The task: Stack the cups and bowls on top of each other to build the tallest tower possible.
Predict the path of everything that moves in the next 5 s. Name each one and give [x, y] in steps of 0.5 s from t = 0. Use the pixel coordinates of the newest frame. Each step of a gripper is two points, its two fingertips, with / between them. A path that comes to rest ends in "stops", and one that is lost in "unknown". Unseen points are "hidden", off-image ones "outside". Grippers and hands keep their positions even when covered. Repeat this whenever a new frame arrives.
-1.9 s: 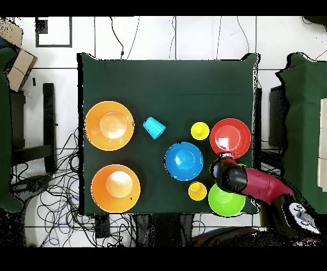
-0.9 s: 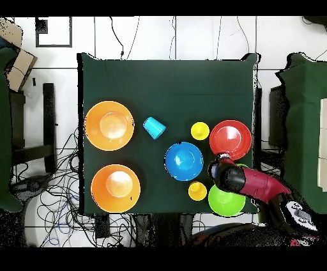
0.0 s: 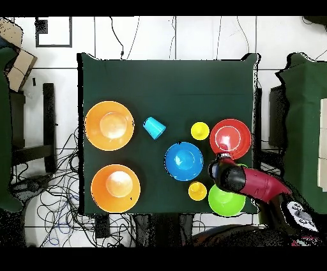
gripper: [220, 155]/[221, 164] [220, 154]/[221, 163] [221, 153]/[222, 162] [222, 153]/[223, 161] [221, 153]/[222, 162] [222, 153]/[223, 162] [224, 157]/[224, 158] [224, 157]/[225, 158] [225, 157]/[225, 158] [227, 156]/[227, 156] [228, 155]/[228, 156]

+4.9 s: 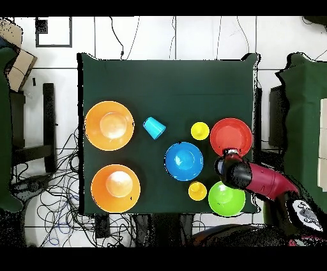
red bowl: [231, 138] [232, 135] [236, 134] [237, 131] [236, 130] [234, 128] [228, 125] [221, 125] [215, 129] [212, 131] [209, 135]
gripper: [228, 155]/[228, 156] [232, 153]/[232, 153] [239, 151]/[239, 151] [241, 149]/[241, 149] [240, 147]/[240, 147] [238, 146]/[238, 146] [234, 144]/[234, 144] [228, 144]/[228, 144] [223, 147]/[223, 147] [220, 149]/[220, 149] [214, 153]/[214, 153]

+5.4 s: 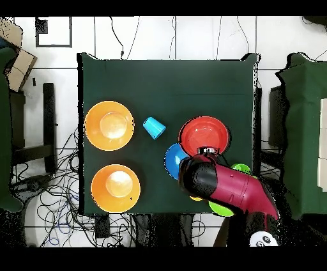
red bowl: [205, 138] [201, 141] [197, 148] [196, 153] [196, 157] [196, 159] [194, 156] [191, 152] [192, 151] [192, 154] [192, 156]
gripper: [210, 157]/[210, 157] [207, 161]/[207, 161] [202, 167]/[202, 167] [199, 171]/[199, 171] [199, 175]/[199, 175] [200, 178]/[200, 178] [197, 175]/[197, 175] [194, 170]/[194, 170] [194, 171]/[194, 171] [194, 173]/[194, 173] [192, 175]/[192, 175]

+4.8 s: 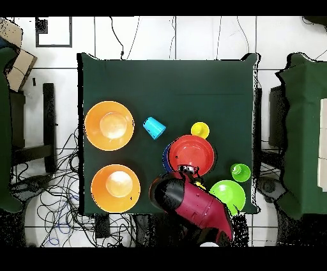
red bowl: [192, 156] [192, 156] [191, 156] [187, 155] [182, 154] [184, 157] [185, 162] [185, 163] stops
gripper: [192, 175]/[192, 175] [192, 175]/[192, 175] [191, 175]/[191, 175] [187, 173]/[187, 173] [183, 172]/[183, 172] [185, 176]/[185, 176] [187, 180]/[187, 180] [187, 181]/[187, 181] stops

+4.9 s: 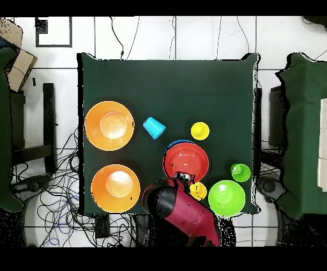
gripper: [189, 182]/[189, 182] [191, 177]/[190, 188] [193, 178]/[191, 188] [193, 176]/[192, 187] [197, 175]/[195, 186] [211, 173]/[208, 184] [222, 172]/[219, 183] [229, 172]/[226, 183] [233, 173]/[230, 184] [231, 172]/[229, 182] [228, 170]/[226, 180]

